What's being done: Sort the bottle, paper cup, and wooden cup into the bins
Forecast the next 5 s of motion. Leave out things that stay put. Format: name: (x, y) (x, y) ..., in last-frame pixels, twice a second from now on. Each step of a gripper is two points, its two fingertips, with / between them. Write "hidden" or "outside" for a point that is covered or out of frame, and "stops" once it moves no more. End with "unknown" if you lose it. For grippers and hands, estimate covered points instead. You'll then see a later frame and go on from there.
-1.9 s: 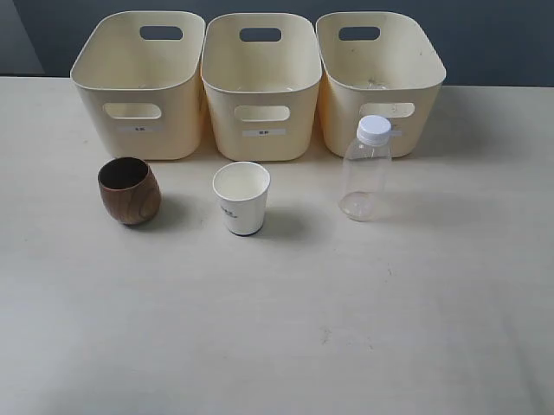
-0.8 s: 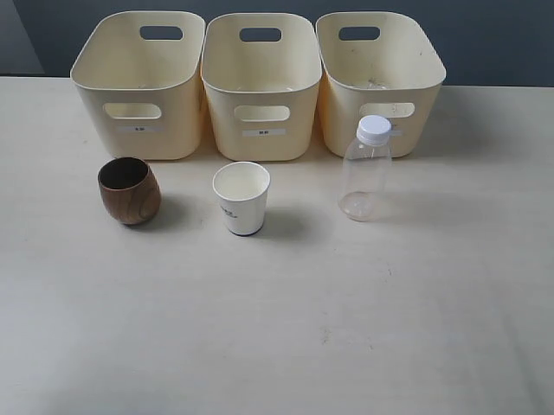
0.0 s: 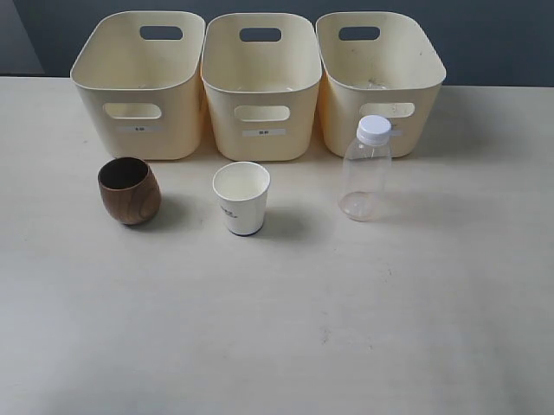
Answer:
robot's right gripper: outside outside outside outside (521, 152)/outside (339, 168)/(396, 122) (376, 108)/(441, 90) (340, 117)/(426, 100) (331, 141)/(420, 118) (324, 135)/(409, 121) (330, 145)/(413, 133)

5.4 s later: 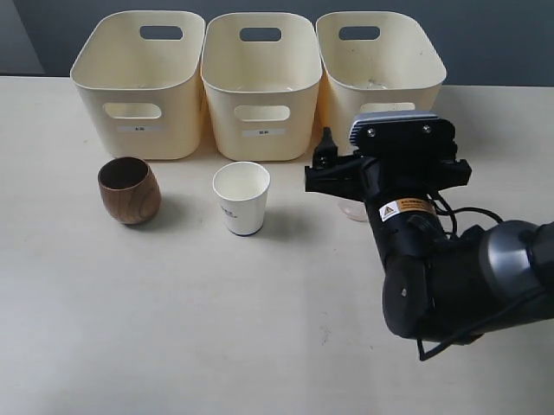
clear plastic bottle with white cap: (366, 169) (366, 169) (366, 169) (366, 169) (366, 169) (366, 169) (366, 169) (367, 166) (368, 163) (374, 123) (385, 65)
robot's right gripper: (326, 137)/(409, 131) (355, 129)/(378, 128) (385, 110)/(385, 110) (342, 110)/(435, 104) (351, 98)/(438, 99) (325, 107)/(405, 104) (328, 111)/(406, 106) (337, 113)/(414, 110) (351, 128)/(387, 124) (361, 61)/(398, 63) (379, 0)/(420, 1)

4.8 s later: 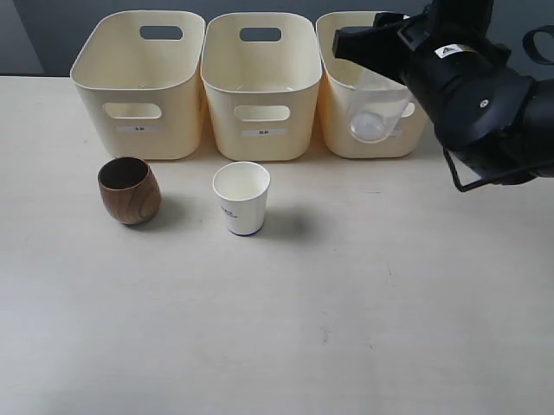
clear plastic bottle with white cap: (383, 88) (383, 41) (375, 12) (383, 76) (358, 69) (348, 67) stops
robot's right gripper: (374, 25)/(414, 26) outside outside outside outside (283, 53)/(334, 55) (257, 114)/(305, 121) (244, 155)/(290, 161) (242, 171)/(280, 176) (242, 175)/(278, 179) (236, 175)/(272, 177)

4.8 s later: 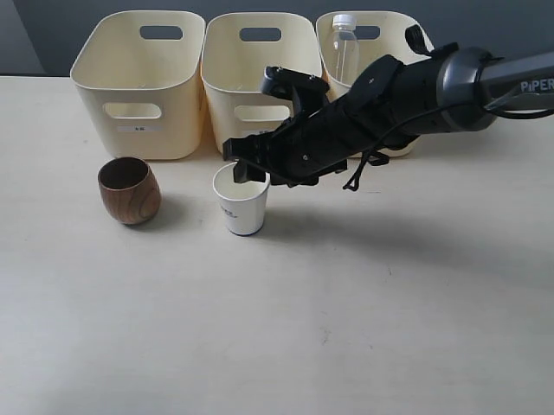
clear plastic bottle with white cap: (345, 66) (345, 66) (346, 66) (350, 66) (353, 72) (355, 82) (357, 91) (357, 95) hidden hidden hidden
white paper cup: (241, 198) (241, 198) (241, 198) (241, 199) (245, 168) (252, 114) (258, 60) (274, 33) (281, 59) (275, 104) (275, 104)
robot's right gripper: (235, 175)/(271, 178) (236, 175)/(272, 177) (236, 175)/(272, 178) (236, 177)/(272, 179) (241, 196)/(276, 197) (258, 191)/(259, 191) (270, 57)/(271, 57) (297, 26)/(299, 27) (263, 32)/(310, 31) (257, 50)/(282, 50) (227, 103)/(254, 102)

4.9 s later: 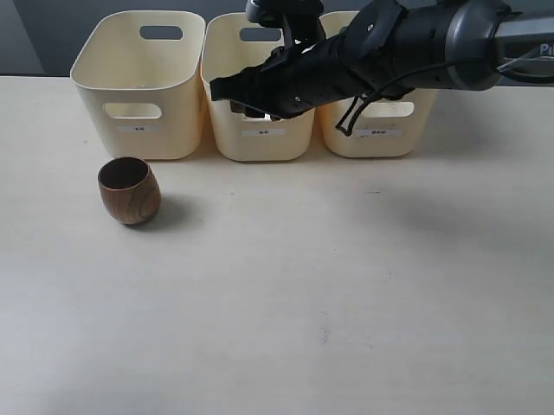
robot's right gripper: (233, 104)/(258, 103) (153, 118)/(188, 113) (123, 140)/(175, 133) (129, 175)/(178, 173) (114, 176)/(162, 177) (115, 184)/(163, 185) (119, 175)/(166, 179) (120, 168)/(167, 174) (113, 170)/(159, 178) (109, 178)/(156, 184) (109, 179)/(156, 184)

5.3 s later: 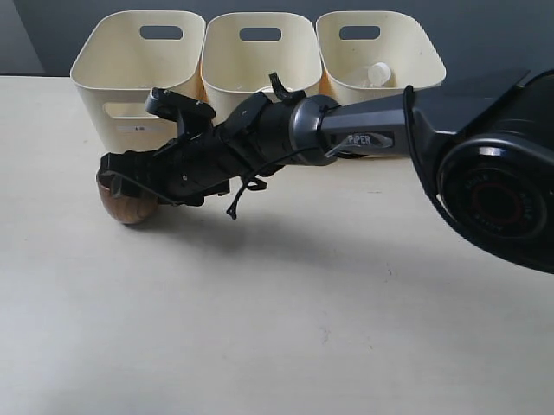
brown wooden cup: (128, 191) (128, 188) (128, 186) (128, 186) (126, 187) (116, 194) (108, 195) (84, 119) (103, 49) (133, 38) (156, 76)
robot's right gripper: (115, 193)/(160, 198) (116, 189)/(161, 195) (106, 162)/(152, 170) (113, 170)/(159, 178) (115, 175)/(160, 183) (127, 184)/(148, 187) (136, 188)/(141, 188) (116, 113)/(121, 113) (140, 48)/(145, 49) (168, 39)/(173, 40) (143, 42)/(184, 51)

